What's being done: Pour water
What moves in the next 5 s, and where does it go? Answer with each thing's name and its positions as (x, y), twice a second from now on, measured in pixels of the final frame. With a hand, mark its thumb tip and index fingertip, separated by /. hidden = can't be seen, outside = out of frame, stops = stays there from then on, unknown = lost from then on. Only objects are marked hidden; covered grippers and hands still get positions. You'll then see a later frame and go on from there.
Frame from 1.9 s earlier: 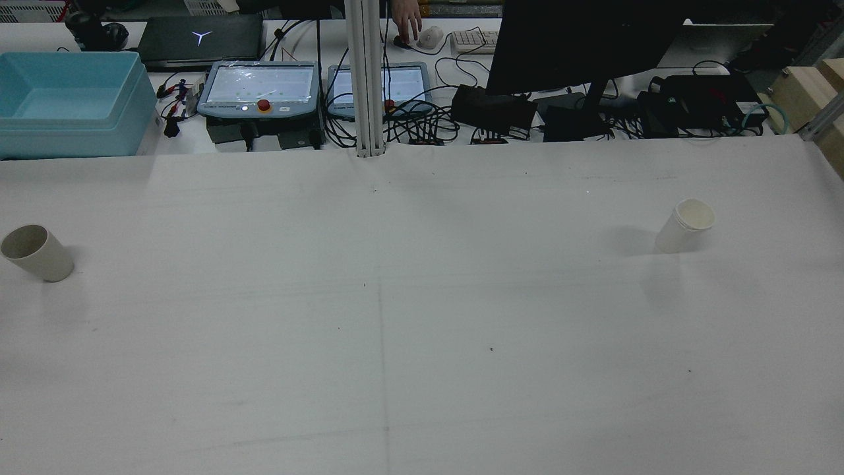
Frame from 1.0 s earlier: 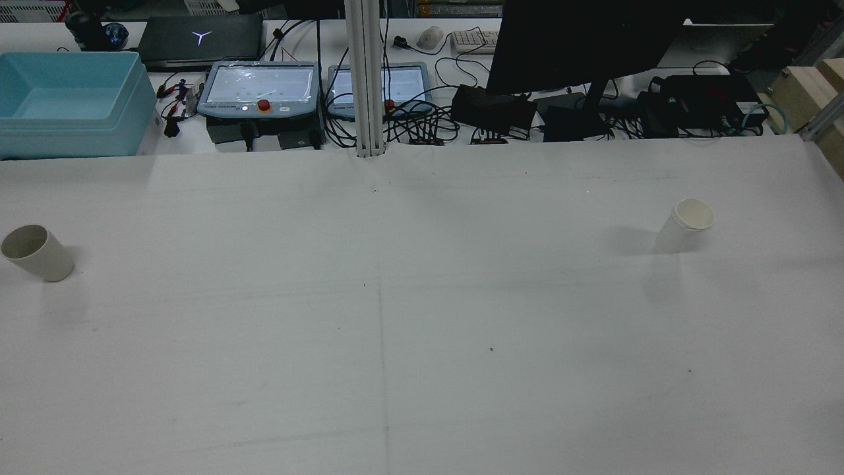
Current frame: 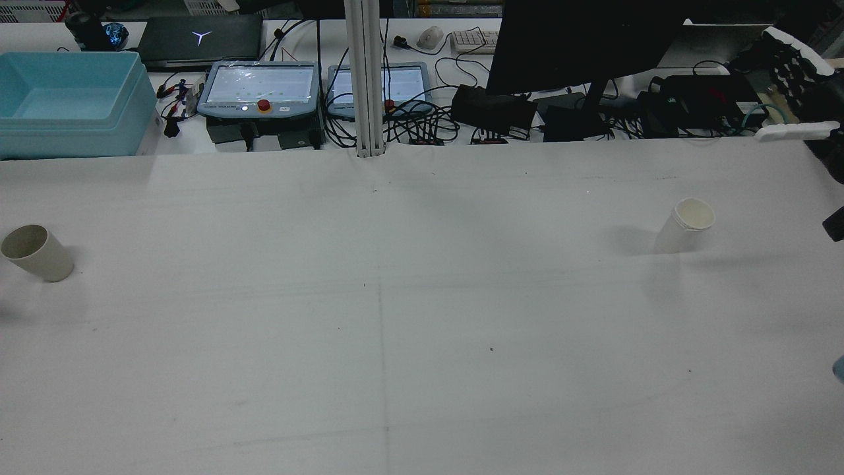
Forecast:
beige cup: (38, 253) (38, 253) (38, 253) (40, 254) (48, 255) (48, 255) (48, 256) (49, 254) (73, 222) (91, 195) (101, 186)
left robot hand: outside (2, 282)/(6, 194) (26, 281)/(32, 195) (45, 281)/(53, 194) (59, 282)/(68, 201) (60, 281)/(74, 229) (65, 274)/(72, 235) (68, 267)/(72, 235) (93, 235)/(98, 204) (112, 209)/(116, 175) (122, 200)/(126, 166)
right robot hand: (756, 136)/(765, 29) (752, 136)/(763, 29) (752, 136)/(763, 30) (752, 137)/(763, 31) (753, 139)/(764, 32) (755, 138)/(765, 33) (757, 138)/(768, 32) (759, 137)/(771, 32) (764, 168)/(784, 72) (752, 224)/(760, 142) (733, 241)/(739, 163)

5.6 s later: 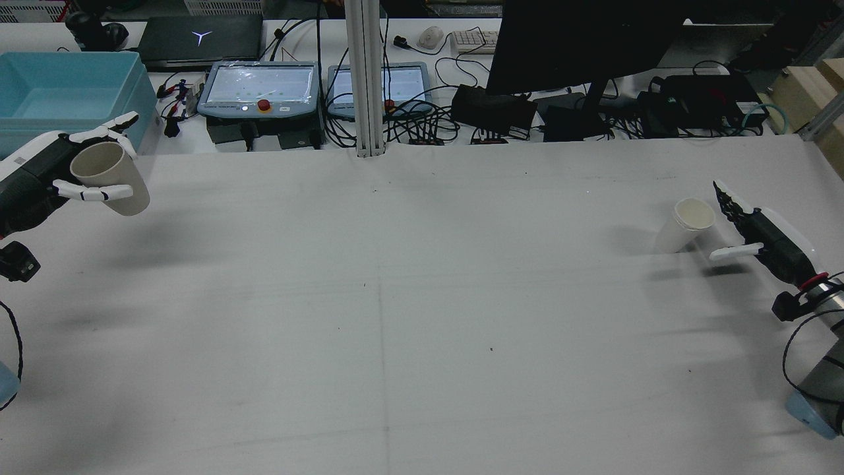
beige cup: (111, 178) (111, 178) (111, 178) (113, 176) (159, 179) (273, 201) (365, 211) (439, 210) (481, 205) (468, 199) (380, 153)
white paper cup: (684, 226) (684, 225) (677, 222) (677, 216) (690, 189) (712, 133) (677, 120) (593, 143) (529, 161) (532, 162) (686, 87)
left robot hand: (132, 191)/(136, 157) (132, 191)/(136, 157) (132, 191)/(136, 157) (134, 189)/(138, 155) (180, 194)/(184, 159) (295, 219)/(298, 183) (387, 231)/(387, 189) (461, 232)/(456, 179) (506, 227)/(499, 170) (497, 218)/(490, 163) (407, 166)/(406, 131)
right robot hand: (711, 256)/(716, 181) (684, 257)/(688, 181) (658, 249)/(658, 187) (656, 241)/(655, 211) (666, 217)/(670, 178) (688, 167)/(691, 115) (655, 156)/(657, 96) (577, 178)/(579, 111) (520, 199)/(516, 128) (521, 197)/(520, 123) (663, 141)/(673, 46)

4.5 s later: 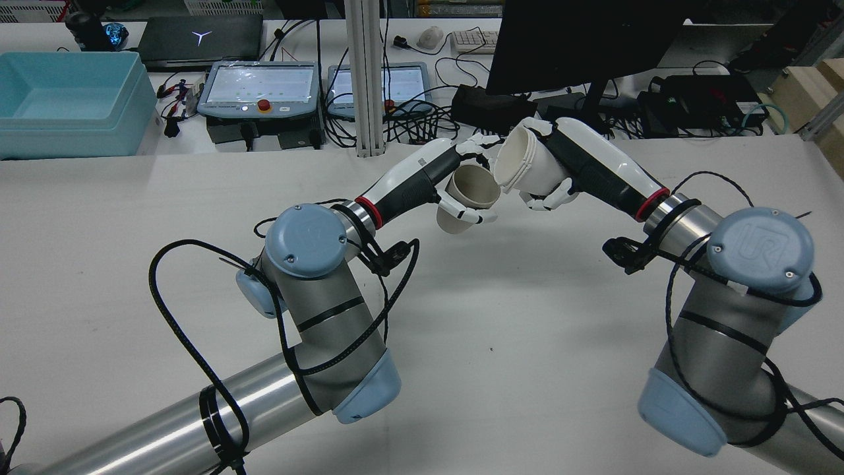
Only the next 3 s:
beige cup: (467, 198) (367, 150) (224, 149) (103, 178) (34, 211) (22, 230) (28, 239)
white paper cup: (533, 162) (705, 80) (804, 88) (828, 146) (827, 187) (797, 196) (773, 206)
left robot hand: (496, 218)/(489, 162) (394, 162)/(393, 127) (249, 157)/(248, 125) (129, 185)/(128, 152) (59, 218)/(58, 185) (44, 239)/(44, 206) (49, 248)/(50, 216)
right robot hand: (521, 197)/(521, 123) (677, 133)/(692, 39) (762, 130)/(799, 52) (795, 178)/(827, 119) (797, 211)/(826, 163) (764, 220)/(797, 169) (738, 234)/(775, 178)

